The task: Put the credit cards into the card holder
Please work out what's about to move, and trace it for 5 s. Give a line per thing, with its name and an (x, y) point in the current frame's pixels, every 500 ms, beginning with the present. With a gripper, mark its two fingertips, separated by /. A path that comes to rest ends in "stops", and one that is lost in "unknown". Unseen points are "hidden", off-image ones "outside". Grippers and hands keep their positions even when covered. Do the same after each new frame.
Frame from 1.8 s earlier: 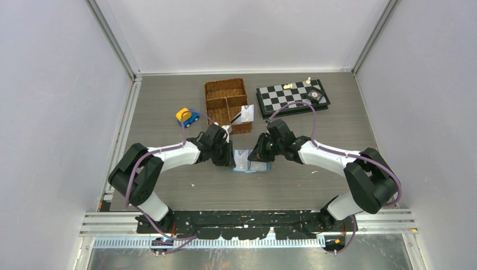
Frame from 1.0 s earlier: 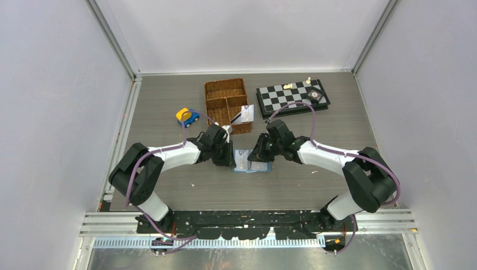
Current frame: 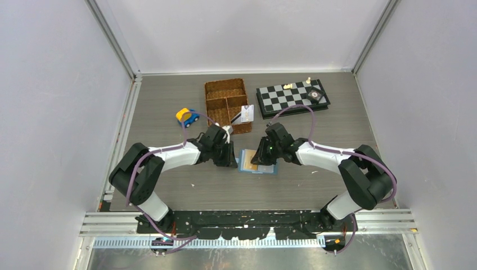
blue card holder: (258, 162) (258, 162) (258, 162) (258, 162) (256, 160) (253, 159) (254, 157) (255, 157) (253, 157) (249, 160) (248, 161)
robot's left gripper: (233, 166)/(237, 165) (235, 162)/(244, 162) (236, 164)/(245, 163) (236, 164)/(246, 163) (238, 163)/(245, 162) (236, 164)/(240, 163) (243, 156)/(246, 155) (246, 156)/(247, 156) (241, 156)/(242, 155) (226, 163)/(232, 162) (217, 158)/(230, 157)
robot's right gripper: (252, 162)/(253, 162) (261, 160)/(271, 162) (268, 160)/(275, 162) (267, 162)/(274, 165) (264, 160)/(270, 163) (261, 158)/(266, 161) (259, 158)/(263, 161) (259, 159)/(263, 161) (259, 159)/(263, 161) (267, 163)/(278, 166) (262, 133)/(274, 138)

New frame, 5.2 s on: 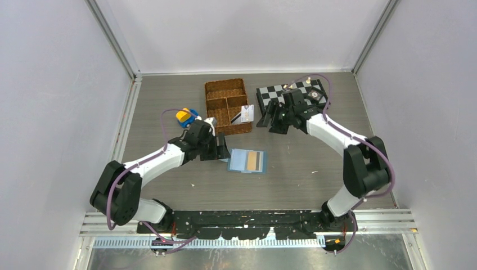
white credit card: (247, 113) (247, 113) (247, 113) (250, 125) (254, 137) (256, 149) (251, 157) (252, 160) (251, 160) stops
robot's left gripper: (217, 157)/(230, 156) (218, 158)/(231, 156) (219, 159)/(232, 158) (220, 161)/(232, 159) (222, 161)/(233, 159) (223, 162)/(232, 160) (223, 162)/(231, 161) (225, 161)/(231, 160) stops
robot's right gripper: (258, 125)/(269, 130) (249, 112)/(258, 116) (251, 115)/(253, 116) (252, 113)/(252, 113) (258, 112)/(258, 112) (259, 151)/(259, 151) (255, 158)/(255, 158) (255, 161)/(255, 161) stops

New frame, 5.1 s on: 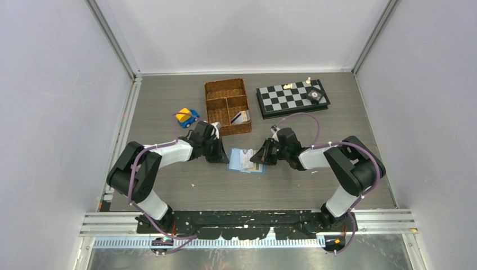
white credit card: (247, 159) (244, 160) (246, 162) (246, 161) (246, 160) (247, 160) (247, 160) (245, 159) (236, 156) hidden hidden
robot's left gripper: (228, 161)/(229, 161) (229, 161)/(230, 161) (230, 164)/(231, 163) (234, 166)/(235, 166) (225, 164)/(232, 163) (220, 160)/(228, 159) (227, 161)/(229, 161) (230, 154)/(230, 154) (239, 153)/(239, 153) (256, 163)/(261, 163) (244, 149)/(258, 154)
robot's right gripper: (251, 160)/(251, 160) (245, 160)/(247, 161) (248, 162)/(255, 164) (245, 162)/(253, 165) (247, 154)/(259, 158) (263, 148)/(276, 151) (271, 150)/(283, 153) (273, 150)/(285, 153) (267, 157)/(278, 160) (266, 157)/(276, 161) (261, 155)/(273, 160)

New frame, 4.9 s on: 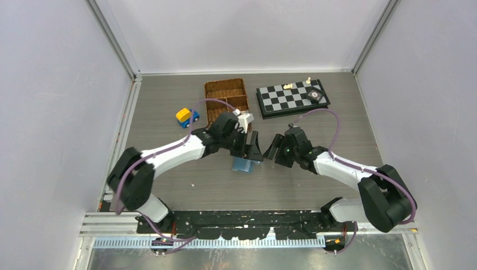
robot's left gripper: (250, 156)/(263, 159) (230, 159)/(239, 160) (233, 164)/(240, 164) (233, 163)/(240, 162) (237, 161)/(242, 159) (239, 158)/(240, 158) (239, 160)/(239, 161) (238, 168)/(238, 169) (215, 150)/(229, 152) (207, 156)/(222, 153) (210, 164)/(223, 162)
robot's right gripper: (264, 156)/(275, 161) (251, 151)/(264, 157) (246, 151)/(255, 155) (251, 154)/(251, 154) (251, 153)/(251, 153) (254, 144)/(266, 147) (257, 150)/(265, 147) (247, 159)/(251, 157) (254, 155)/(256, 154) (252, 160)/(254, 158) (242, 171)/(256, 158)

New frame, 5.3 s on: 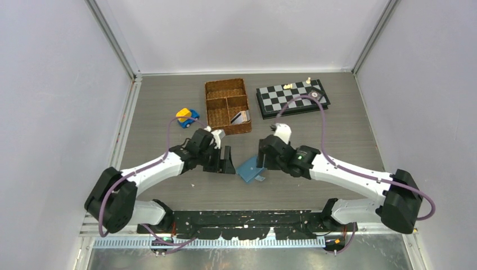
robot's left gripper: (221, 170)/(234, 171) (231, 162)/(244, 166) (237, 161)/(248, 165) (238, 173)/(247, 174) (235, 166)/(245, 167) stops
robot's right gripper: (257, 161)/(273, 161) (260, 171)/(272, 176) (260, 176)/(264, 178) (260, 165)/(261, 165) (259, 159)/(266, 159) (264, 162)/(268, 162) (264, 161)/(267, 161) (264, 159)/(265, 159) (260, 160)/(260, 160) (252, 161)/(252, 161) (251, 163)/(251, 163)

